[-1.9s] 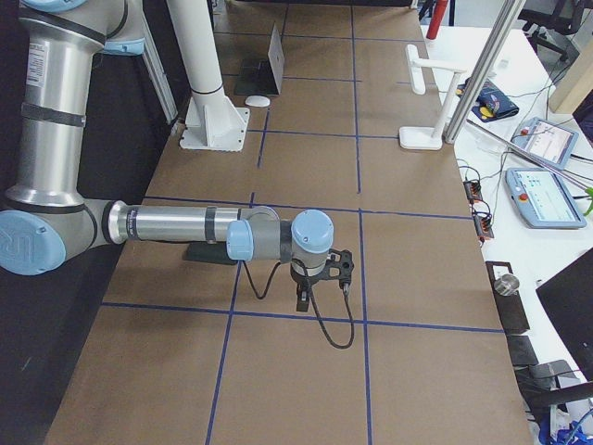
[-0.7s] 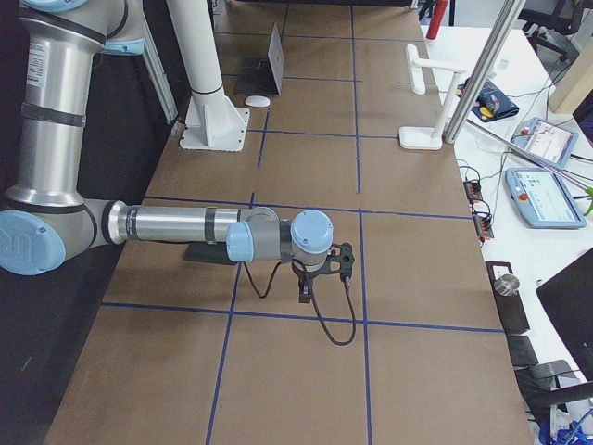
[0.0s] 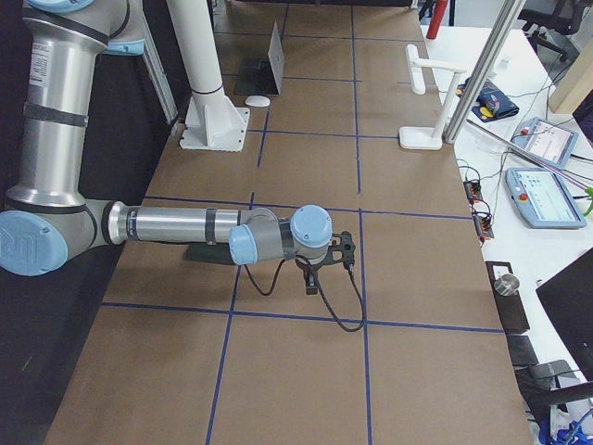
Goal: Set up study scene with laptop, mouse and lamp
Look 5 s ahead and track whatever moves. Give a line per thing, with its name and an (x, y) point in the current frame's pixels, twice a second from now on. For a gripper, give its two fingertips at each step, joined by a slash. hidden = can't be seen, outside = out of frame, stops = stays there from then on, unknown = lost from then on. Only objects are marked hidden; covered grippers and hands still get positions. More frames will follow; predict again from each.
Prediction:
grey open laptop: (264, 70) (264, 70) (264, 70) (264, 70) (264, 70) (264, 69) (266, 67) (283, 62) (310, 72) (333, 85) (342, 105)
robot's left gripper: outside/(317, 2) (286, 3)/(301, 9) (273, 17)/(291, 22) (267, 25)/(285, 30) (261, 30)/(279, 35) (263, 36)/(276, 39) (274, 35)/(276, 36) (294, 19)/(295, 19) (319, 21)/(320, 21) (345, 40)/(346, 40) (355, 60)/(357, 60)
robot's right gripper: (309, 255)/(311, 285) (311, 252)/(315, 282) (311, 250)/(316, 281) (311, 251)/(315, 281) (311, 250)/(315, 280) (311, 249)/(316, 279) (311, 249)/(316, 279) (311, 249)/(316, 279) (312, 247)/(320, 276) stops

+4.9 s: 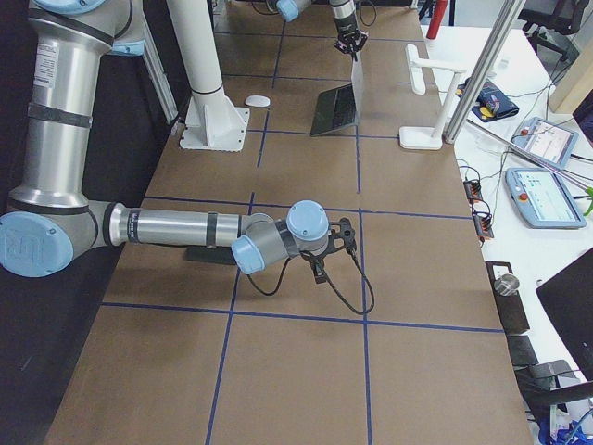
grey open laptop: (341, 103) (345, 113) (348, 124) stops
robot's left gripper: (354, 56)/(355, 56) (363, 78)/(364, 77) (362, 87)/(363, 87) (361, 88)/(362, 87) (357, 88)/(364, 86) (341, 74)/(361, 69) (322, 50)/(341, 49) (321, 47)/(339, 46) stops
robot's right gripper: (314, 244)/(321, 274) (314, 246)/(319, 275) (314, 246)/(319, 275) (314, 246)/(318, 275) (314, 246)/(318, 275) (315, 227)/(315, 255) (302, 203)/(299, 227) (269, 217)/(265, 240) (254, 229)/(248, 252) (239, 235)/(232, 259) (233, 241)/(226, 264)

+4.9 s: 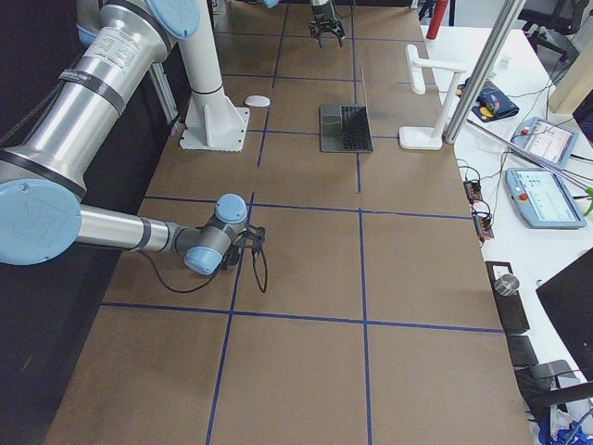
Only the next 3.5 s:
black mouse pad: (214, 246) (214, 246) (214, 243) (215, 236) (230, 218) (285, 175) (323, 160) (349, 166)
robot's right gripper: (234, 240)/(227, 264) (230, 246)/(224, 266) (228, 256)/(225, 263) (227, 252)/(227, 252) (252, 210)/(252, 211) (309, 162)/(309, 163) (347, 140)/(347, 141) (364, 155)/(364, 156)

